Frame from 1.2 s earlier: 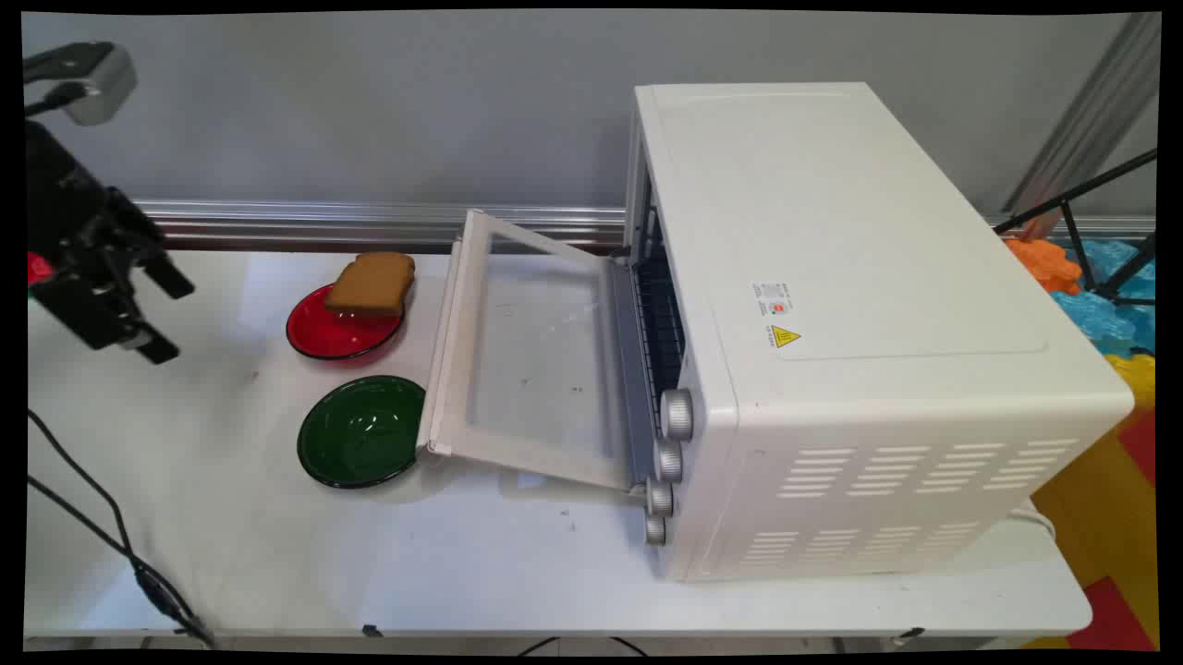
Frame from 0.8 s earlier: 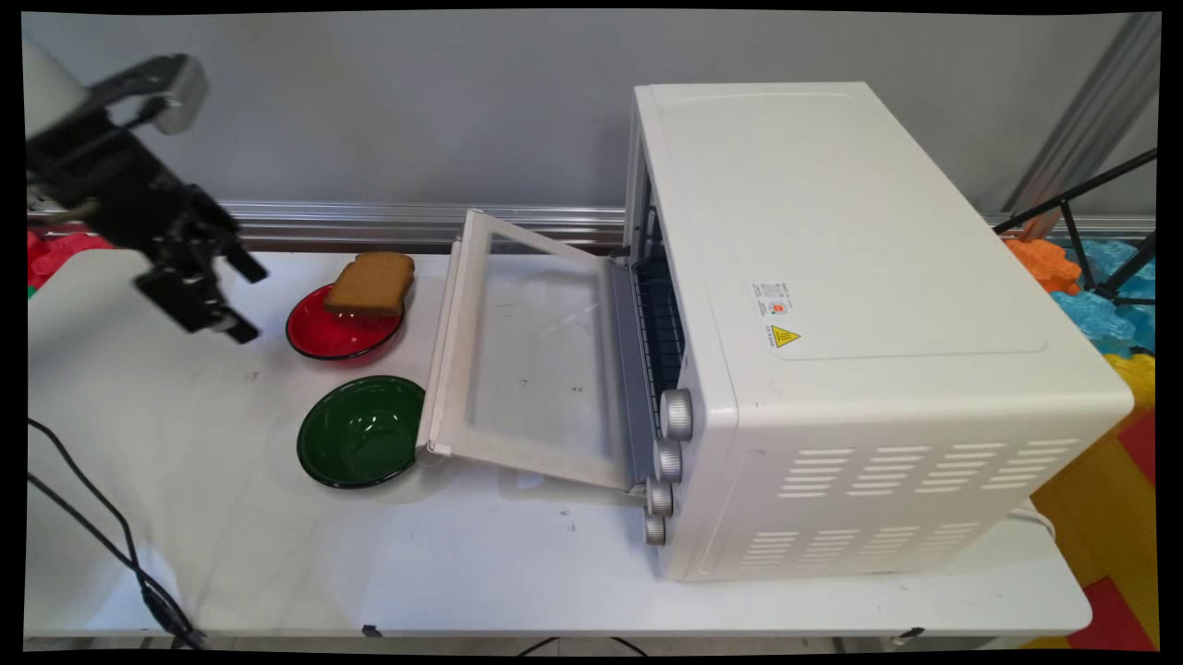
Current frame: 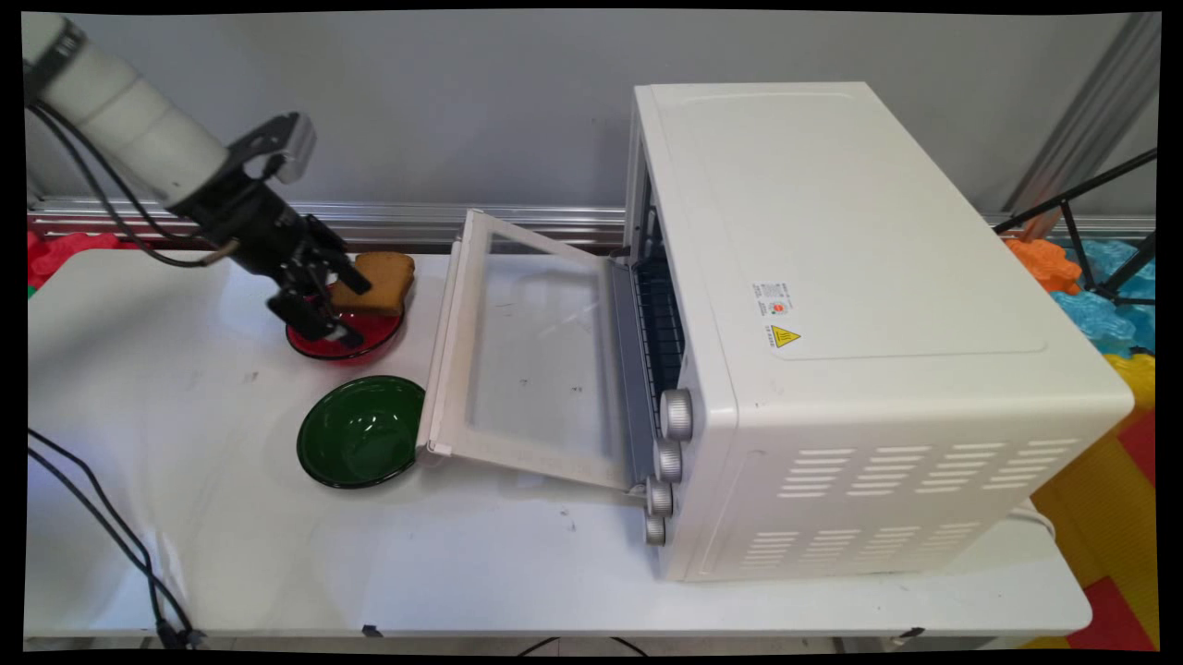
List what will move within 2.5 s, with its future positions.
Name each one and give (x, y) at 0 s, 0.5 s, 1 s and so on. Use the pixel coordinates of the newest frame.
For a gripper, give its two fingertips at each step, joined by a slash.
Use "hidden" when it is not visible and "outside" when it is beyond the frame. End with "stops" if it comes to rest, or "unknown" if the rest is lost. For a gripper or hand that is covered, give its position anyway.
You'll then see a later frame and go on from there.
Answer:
black robot gripper: (368, 288)/(359, 344) (404, 299)/(395, 349) (424, 323)/(419, 344) (434, 337)/(430, 346) (454, 322)/(450, 331) (474, 306)/(470, 315)

